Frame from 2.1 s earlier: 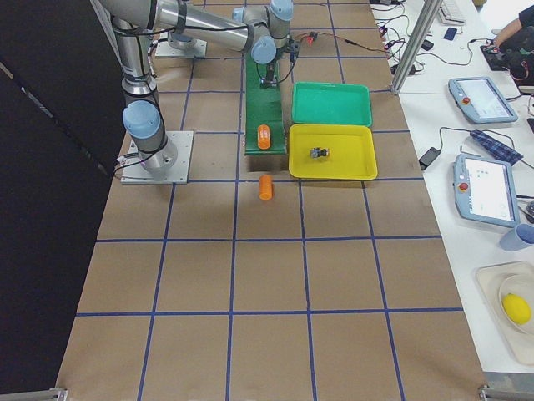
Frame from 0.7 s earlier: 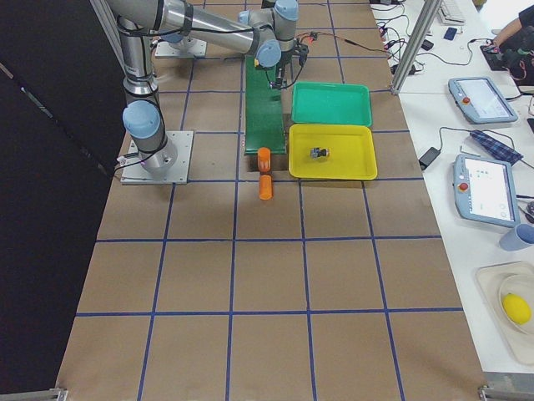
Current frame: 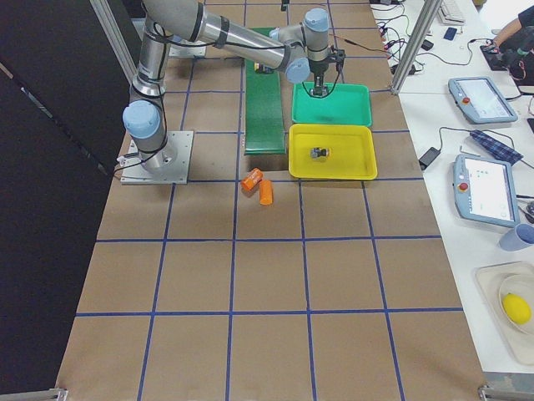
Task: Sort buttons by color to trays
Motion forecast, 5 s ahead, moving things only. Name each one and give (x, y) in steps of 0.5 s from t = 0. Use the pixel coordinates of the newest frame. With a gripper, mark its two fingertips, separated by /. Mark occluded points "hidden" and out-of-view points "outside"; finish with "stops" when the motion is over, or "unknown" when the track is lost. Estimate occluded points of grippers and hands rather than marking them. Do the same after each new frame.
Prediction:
green push button: (317, 93) (322, 98) (327, 104) (328, 105) (328, 105) (328, 105) (328, 105) (328, 105) hidden hidden hidden
yellow push button: (263, 68) (263, 70) (264, 73) (264, 76) (264, 78) (264, 81) (266, 83) (268, 86) (286, 104) (308, 126) (323, 141)
robot's left gripper: (281, 3)/(284, 13) outside outside stops
robot's right gripper: (321, 90)/(320, 95) (323, 84)/(321, 99) (301, 71)/(296, 87) (285, 68)/(280, 85) (275, 68)/(272, 83) (272, 72)/(269, 87) (273, 78)/(270, 89) (276, 83)/(275, 89) (303, 88)/(302, 95) (325, 123)/(325, 130) (326, 117)/(325, 133)

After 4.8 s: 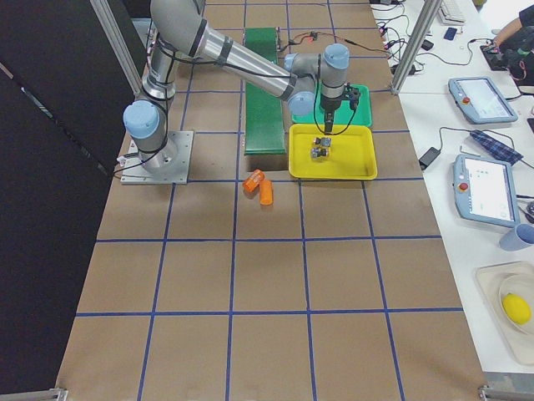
green push button: hidden hidden (266, 72) (266, 73) (267, 76) (267, 79) (267, 81) (267, 83) (286, 86) (309, 88) (325, 92)
robot's right gripper: (328, 123)/(327, 135) (312, 100)/(311, 116) (286, 74)/(283, 91) (283, 76)/(279, 92) (278, 69)/(277, 85) (272, 71)/(270, 85) (266, 72)/(264, 86) (266, 76)/(263, 87) (270, 78)/(268, 84) (305, 77)/(303, 84) (327, 91)/(325, 98)

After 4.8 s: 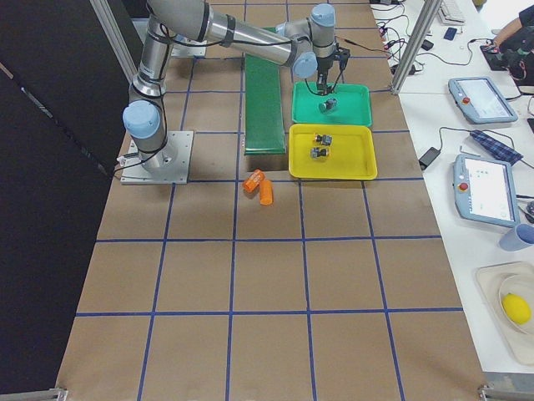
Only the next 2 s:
green push button: (328, 105) (329, 110) (331, 114) stops
green push button: (325, 90) (325, 95) (326, 101) stops
robot's right gripper: (323, 87)/(322, 94) (329, 86)/(325, 100) (308, 64)/(304, 78) (289, 56)/(286, 73) (284, 70)/(281, 86)

